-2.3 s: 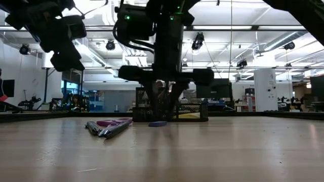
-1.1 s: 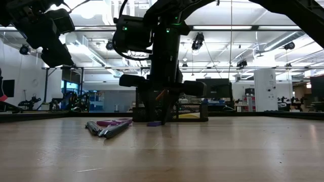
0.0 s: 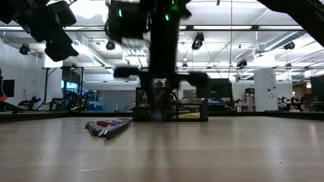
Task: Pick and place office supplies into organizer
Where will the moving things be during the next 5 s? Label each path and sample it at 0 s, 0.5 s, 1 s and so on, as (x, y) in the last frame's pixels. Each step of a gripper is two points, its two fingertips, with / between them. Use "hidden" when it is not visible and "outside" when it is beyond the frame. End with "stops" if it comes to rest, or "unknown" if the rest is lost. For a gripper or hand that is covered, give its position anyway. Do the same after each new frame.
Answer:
purple eraser: (157, 116) (148, 84) (147, 97) hidden hidden hidden hidden hidden hidden hidden hidden
purple-handled scissors: (114, 123) (114, 123) (114, 123) (114, 123) (114, 123) (114, 123) (114, 123) (128, 123) (141, 124) (142, 66) (144, 37)
black marker pen: (117, 130) (117, 130) (117, 130) (117, 130) (117, 130) (117, 130) (117, 130) (142, 130) (168, 129) stops
robot's left gripper: (75, 50)/(70, 41) (79, 43)/(74, 33) (77, 36)/(71, 25) (77, 36)/(71, 26) (76, 38)/(71, 26) (71, 31)/(66, 17) (67, 23)/(62, 8) (67, 23)/(61, 8) (67, 22)/(61, 8) (66, 19)/(59, 4) (62, 6)/outside
robot's right gripper: (156, 113)/(161, 114) (148, 79)/(152, 80) (145, 91)/(148, 90) (145, 93)/(149, 93) (121, 100)/(130, 101) (109, 107)/(127, 112) (104, 116)/(121, 121) (124, 124)/(136, 124) (130, 124)/(134, 124) (114, 55)/(117, 56) (148, 26)/(151, 25)

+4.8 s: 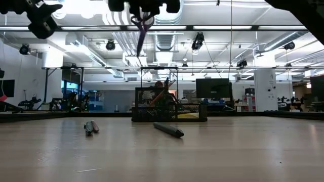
purple-handled scissors: (142, 31) (146, 46) (151, 60) (153, 72) (147, 75) (141, 78) (141, 78) hidden hidden hidden (141, 78)
black marker pen: (169, 129) (169, 129) (169, 129) (169, 129) (169, 129) (169, 129) (169, 129) (169, 129) (169, 129) (170, 128) (152, 53)
robot's left gripper: (63, 10)/outside (67, 12)/(60, 0) (74, 21)/(68, 11) (74, 20)/(68, 11) (70, 15)/(64, 4) (66, 11)/outside (62, 16)/(56, 4) (61, 23)/(57, 9) stops
robot's right gripper: (141, 20)/(145, 20) (154, 43)/(156, 42) (154, 56)/(157, 56) (149, 56)/(155, 55) (134, 60)/(140, 60) (159, 67)/(166, 67) (157, 83)/(167, 84) (148, 120)/(174, 119) (150, 133)/(167, 132) (162, 133)/(163, 133) (140, 42)/(140, 42)

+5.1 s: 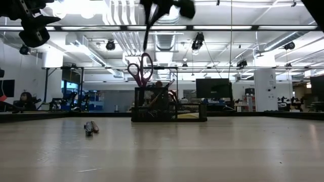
black marker pen: (147, 34) (110, 114) (101, 118) (101, 118) (101, 118) (101, 118) (102, 118) (102, 118) (105, 113) (106, 110) hidden
robot's left gripper: (61, 22)/(55, 8) (62, 21)/(54, 9) (61, 35)/(56, 23) (85, 63)/(79, 60) (112, 89)/(111, 89) (114, 96)/(109, 97) (114, 114)/(110, 115) (111, 116)/(107, 118) (105, 118)/(104, 118) (128, 84)/(128, 84) (139, 62)/(139, 62)
robot's right gripper: (148, 27)/(148, 27) (159, 38)/(160, 38) (145, 44)/(146, 44) (158, 30)/(158, 30) (167, 41)/(167, 42) (170, 52)/(173, 53) (173, 55)/(177, 56) stops

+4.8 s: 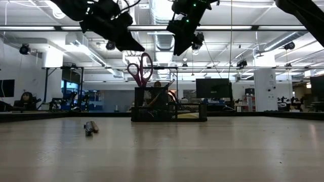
black marker pen: hidden hidden hidden hidden hidden hidden (126, 117) (106, 115) (95, 102) (104, 76) (115, 48)
robot's left gripper: (141, 49)/(141, 49) (137, 78)/(137, 78) (140, 97)/(140, 97) (137, 107)/(136, 107) (138, 114)/(137, 114) (132, 119)/(132, 119) (120, 116)/(120, 116) (91, 115)/(91, 115) (73, 106)/(73, 106) (81, 87)/(81, 87) (100, 54)/(100, 53)
robot's right gripper: (174, 55)/(177, 56) (181, 59)/(183, 60) (187, 75)/(190, 76) (184, 76)/(186, 77) (183, 76)/(186, 77) (183, 76)/(185, 77) (183, 76)/(185, 76) (170, 69)/(171, 70) (160, 58)/(160, 59) (159, 39)/(159, 40) (147, 23)/(148, 27)

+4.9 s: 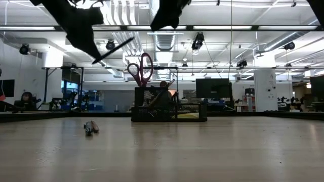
black marker pen: (113, 51) (121, 36) (127, 39) (128, 40) (130, 41) (131, 42) (132, 42) (133, 42) (137, 47) (152, 60) (160, 75)
robot's left gripper: (99, 57)/(99, 57) (107, 45)/(107, 45) (115, 47)/(115, 47) (116, 46)/(116, 46) (118, 49)/(118, 49) (119, 50)/(119, 50) (120, 50)/(120, 50) (120, 51)/(120, 50) (120, 49)/(119, 49) (109, 55)/(109, 53) (107, 56)/(106, 54)
robot's right gripper: (152, 28)/(152, 31) (141, 20)/(145, 27) (138, 24)/(142, 30) (139, 25)/(143, 31) (140, 25)/(142, 30) (144, 29)/(147, 34) (144, 29)/(147, 34) (145, 30)/(146, 32) (146, 32)/(147, 33) (164, 50)/(165, 51) (171, 60)/(172, 60)

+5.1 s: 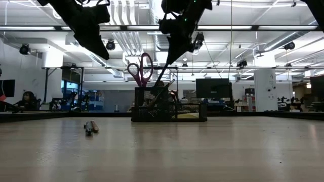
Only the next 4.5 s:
black marker pen: (159, 78) (155, 96) stops
dark ballpoint pen with silver tip: (89, 128) (89, 128) (89, 128) (89, 128) (89, 128) (117, 127) (135, 122) (138, 99) (154, 44) (150, 63)
orange pencil: (95, 127) (95, 127) (95, 127) (95, 127) (95, 127) (113, 125) (119, 125) (123, 124) stops
robot's left gripper: (107, 56)/(106, 54) (100, 61)/(99, 59) (81, 75)/(78, 72) (66, 58)/(60, 49) (74, 35)/(67, 23) (78, 30)/(72, 17) (85, 34)/(79, 23) (87, 35)/(83, 25) (94, 18)/(90, 7) (98, 11)/(95, 1)
robot's right gripper: (168, 63)/(169, 63) (163, 73)/(166, 75) (145, 62)/(151, 69) (91, 97)/(109, 104) (86, 123)/(107, 126) (113, 131)/(127, 131) (133, 132)/(134, 131) (129, 106)/(130, 106) (151, 35)/(152, 36) (138, 56)/(140, 56)

